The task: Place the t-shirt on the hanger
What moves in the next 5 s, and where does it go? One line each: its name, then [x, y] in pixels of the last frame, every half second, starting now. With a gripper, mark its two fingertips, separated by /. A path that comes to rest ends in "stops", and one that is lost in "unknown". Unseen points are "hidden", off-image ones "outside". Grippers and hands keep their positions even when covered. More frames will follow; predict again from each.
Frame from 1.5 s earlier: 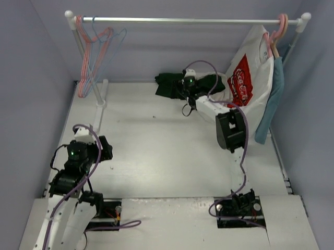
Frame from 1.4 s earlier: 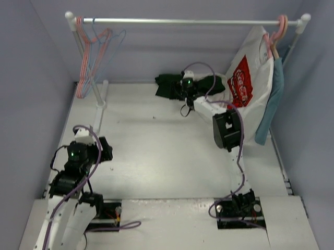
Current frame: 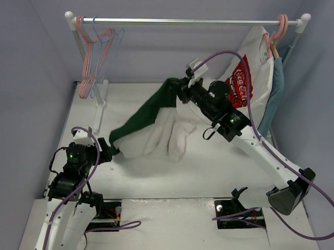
green and white t-shirt: [156, 125] [156, 143] [156, 146] [156, 145] [156, 145] [156, 144] [157, 142] [153, 130] [144, 118] [145, 131] [146, 138]
robot's left gripper: [95, 150]/[110, 148] [96, 151]/[111, 148] [92, 153]/[107, 149] [100, 153]/[108, 151] [117, 151]/[125, 150] [124, 151]/[131, 149] [129, 154]/[129, 154] [108, 89]/[108, 89] [108, 112]/[108, 112] [120, 137]/[121, 136] [113, 123]/[123, 121]
robot's right gripper: [173, 81]/[173, 81] [175, 131]/[188, 123] [149, 161]/[155, 151] [148, 159]/[148, 159] [155, 159]/[155, 159] [157, 157]/[157, 157] [160, 153]/[160, 153] [175, 90]/[175, 90] [182, 107]/[182, 107] [181, 136]/[181, 136] [180, 123]/[189, 119]

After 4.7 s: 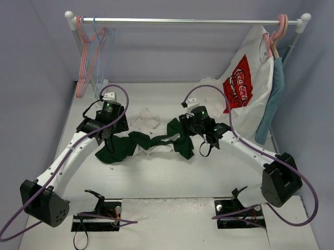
blue wire hanger: [102, 56] [103, 56] [103, 56] [102, 56] [103, 56] [103, 56] [103, 54] [101, 51] [100, 54] [105, 84] [124, 108]
robot's left gripper: [115, 127]/[125, 125] [107, 106]/[118, 105] [99, 72]/[108, 72] [93, 72]/[101, 72] [98, 77]/[103, 77] [101, 77]/[103, 77] [104, 78]/[104, 78] [101, 72]/[101, 72] [100, 77]/[100, 77] [105, 109]/[105, 109] [120, 141]/[121, 141]
robot's right gripper: [183, 129]/[189, 126] [183, 126]/[192, 122] [183, 131]/[192, 126] [183, 137]/[193, 131] [184, 138]/[193, 132] [183, 138]/[193, 132] [183, 138]/[193, 132] [183, 138]/[193, 132] [184, 138]/[193, 132] [183, 138]/[190, 135] [179, 143]/[187, 141]

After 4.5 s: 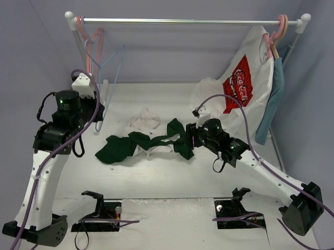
green and white t-shirt: [146, 138] [146, 138] [146, 138] [146, 138] [146, 138] [148, 138] [150, 138] [153, 137] [159, 135] [164, 132] [166, 131]
blue wire hanger: [104, 83] [123, 107] [139, 126] [143, 128] [144, 129] [149, 133] [156, 140] [163, 140] [166, 130] [168, 119] [170, 115]
robot's left gripper: [104, 106]/[104, 106] [120, 140]/[120, 140] [129, 146]/[129, 147] [133, 149]/[133, 149] [132, 149]/[132, 149] [136, 153]/[136, 153] [140, 158]/[141, 158] [147, 158]/[147, 159] [150, 150]/[150, 150] [154, 138]/[154, 138] [158, 138]/[158, 138]
robot's right gripper: [183, 138]/[191, 135] [179, 142]/[187, 141] [188, 142]/[189, 141] [188, 130]/[195, 129] [179, 137]/[186, 136] [187, 135]/[187, 135] [195, 126]/[195, 126] [195, 125]/[195, 125] [188, 109]/[188, 109] [183, 91]/[183, 91] [168, 104]/[168, 104]

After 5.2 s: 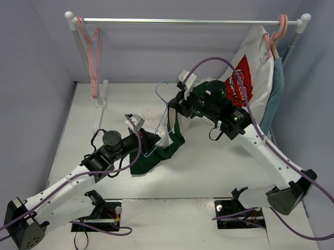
green and white t-shirt: [165, 130] [165, 133] [165, 136] [166, 136] [168, 136] [170, 136] [173, 136] [173, 137] [172, 133] stops
blue wire hanger: [171, 115] [174, 121] [176, 123] [176, 125] [179, 128] [181, 129] [183, 130] [183, 121] [182, 105] stops
robot's left gripper: [160, 136]/[160, 136] [163, 140]/[163, 140] [162, 139]/[163, 140] [163, 141]/[163, 141] [164, 142]/[165, 142] [166, 142]/[166, 142] [168, 141]/[168, 141] [143, 105]/[156, 111] [144, 114]/[157, 114] [165, 133]/[178, 132] [174, 133]/[187, 131]
robot's right gripper: [168, 103]/[168, 103] [169, 107]/[175, 99] [195, 108]/[202, 98] [193, 116]/[197, 105] [188, 121]/[189, 114] [189, 121]/[189, 118] [188, 121]/[188, 120] [190, 116]/[191, 115] [191, 102]/[191, 101] [191, 103]/[192, 102] [189, 105]/[190, 104]

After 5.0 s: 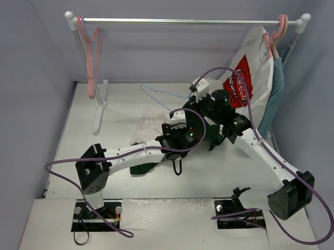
green and white t-shirt: [175, 134] [174, 134] [165, 131] [167, 134] [167, 135] [167, 135] [168, 135] [168, 135] [167, 135] [166, 132] [164, 132]
blue wire hanger: [182, 106] [183, 108] [183, 110] [184, 111] [186, 111] [186, 111] [186, 111] [186, 111] [186, 112] [183, 115] [180, 117]
robot's left gripper: [174, 133]/[187, 132] [165, 134]/[166, 134] [143, 107]/[144, 107] [131, 115]/[141, 115] [141, 125]/[150, 124] [157, 131]/[165, 129] [161, 128]/[169, 127] [163, 127]/[167, 126] [154, 119]/[154, 119] [142, 101]/[142, 101] [136, 100]/[136, 100]
robot's right gripper: [189, 105]/[190, 104] [191, 106]/[192, 105] [192, 109]/[192, 108] [194, 111]/[194, 110] [195, 110]/[196, 110] [194, 111]/[195, 110] [194, 111]/[195, 110] [195, 111]/[196, 111] [196, 112]/[197, 111] [195, 115]/[195, 114] [192, 118]/[193, 117]

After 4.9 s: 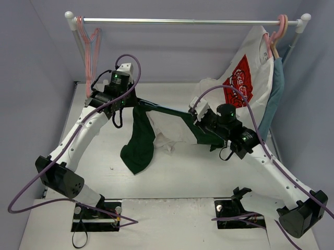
green and white t-shirt: [164, 132] [163, 131] [169, 117] [173, 126] [177, 135] [177, 137] [177, 138] [176, 139] [176, 139] stops
blue wire hanger: [181, 117] [177, 118] [176, 99] [175, 110] [175, 122] [175, 125] [174, 127] [174, 128] [175, 128] stops
robot's left gripper: [136, 100]/[136, 100] [139, 100]/[139, 100] [157, 84]/[157, 84] [161, 107]/[161, 107] [165, 111]/[167, 112] [150, 103]/[160, 108] [148, 117]/[155, 126] [152, 121]/[157, 128] [154, 130]/[155, 131] [155, 129]/[156, 131] [157, 133]/[157, 133]
robot's right gripper: [193, 117]/[194, 116] [189, 119]/[190, 118] [183, 94]/[184, 93] [180, 115]/[181, 114] [178, 120]/[179, 119] [180, 121]/[180, 120] [179, 123]/[179, 122] [179, 124]/[179, 123] [180, 124]/[180, 123] stops

